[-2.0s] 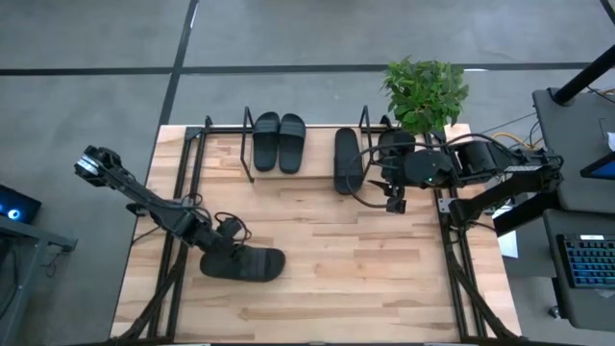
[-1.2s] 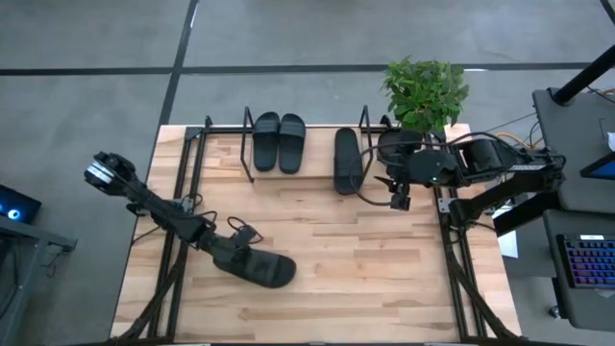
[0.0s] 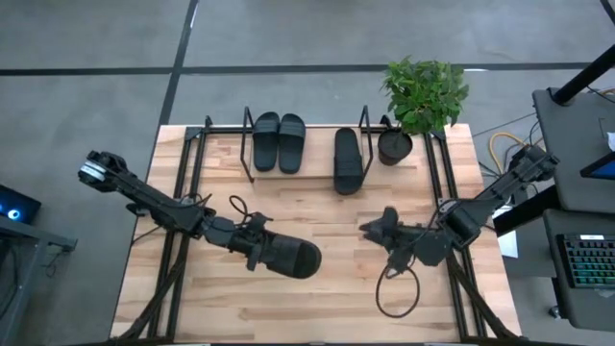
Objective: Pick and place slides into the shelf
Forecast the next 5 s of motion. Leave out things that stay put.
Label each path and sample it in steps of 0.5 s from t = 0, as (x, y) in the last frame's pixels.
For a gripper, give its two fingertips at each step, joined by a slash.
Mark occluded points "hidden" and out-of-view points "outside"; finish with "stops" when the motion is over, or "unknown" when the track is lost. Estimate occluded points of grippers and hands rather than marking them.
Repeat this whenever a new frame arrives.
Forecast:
black slide sandal: (279, 254) (288, 252) (295, 255) (298, 250) (301, 243) (304, 235) (311, 215) (321, 192) (331, 188) (333, 183) (330, 163)
robot's left gripper: (287, 256)/(287, 256) (295, 255)/(295, 255) (303, 261)/(303, 261) (306, 247)/(306, 247) (307, 244)/(307, 244) (309, 240)/(309, 242) (302, 224)/(300, 239) (273, 199)/(273, 215) (260, 187)/(261, 202) (251, 176)/(254, 190) (242, 176)/(246, 188)
robot's right gripper: (363, 236)/(359, 229) (345, 248)/(340, 247) (334, 251)/(327, 251) (333, 251)/(327, 252) (332, 248)/(327, 248) (331, 245)/(330, 244) (337, 233)/(336, 232) (343, 221)/(343, 220) (348, 218)/(348, 216) (346, 211)/(347, 209) (339, 184)/(341, 182)

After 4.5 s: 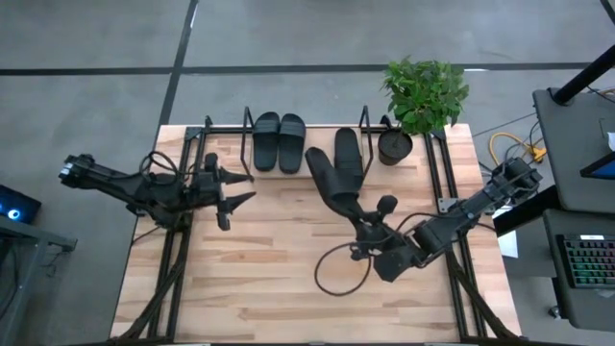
black slide sandal: (333, 183) (330, 163) (326, 143) (320, 152) (316, 160) (316, 165) stops
robot's left gripper: (251, 176)/(254, 190) (242, 176)/(246, 188) (241, 178)/(244, 190) (238, 177)/(242, 189) (230, 173)/(233, 184) stops
robot's right gripper: (346, 211)/(347, 209) (339, 184)/(341, 182) (328, 168)/(330, 166) (316, 173)/(317, 172) (312, 183)/(313, 182) (316, 185)/(317, 183) (316, 183)/(317, 181) (317, 185)/(317, 183) (317, 192)/(317, 186) (315, 203)/(318, 191) (314, 199)/(316, 187)

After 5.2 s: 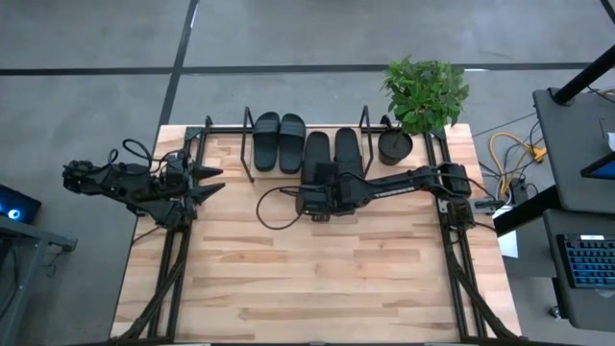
robot's right gripper: (313, 190)/(315, 178) (315, 185)/(314, 174) (317, 176)/(316, 171) (318, 169)/(318, 168) (317, 168)/(317, 167) (312, 173)/(314, 164) (310, 176)/(313, 165) (294, 207)/(295, 196) (317, 219)/(317, 213) (329, 254)/(329, 254) (366, 252)/(366, 252)

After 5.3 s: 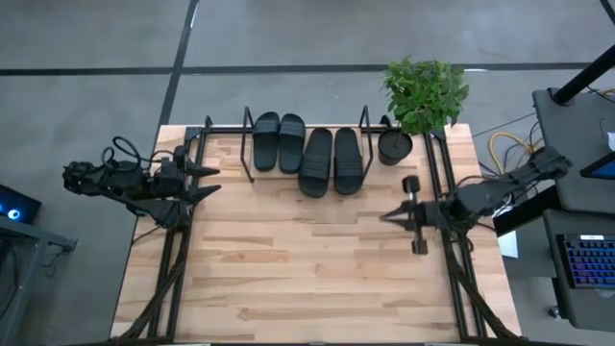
robot's left gripper: (225, 174)/(226, 187) (224, 173)/(226, 186) (224, 171)/(226, 184) (223, 167)/(226, 180) (221, 164)/(225, 177) (222, 164)/(226, 177) (249, 193)/(249, 202) (256, 178)/(256, 178) (243, 185)/(243, 185) (242, 192)/(242, 192) (242, 196)/(242, 196)
robot's right gripper: (378, 220)/(378, 220) (379, 211)/(379, 211) (386, 188)/(386, 187) (388, 207)/(388, 207) (391, 192)/(391, 192) (393, 193)/(393, 193) (395, 190)/(395, 190) (395, 190)/(395, 190) (395, 190)/(395, 190) (393, 188)/(393, 188) (390, 193)/(390, 193)

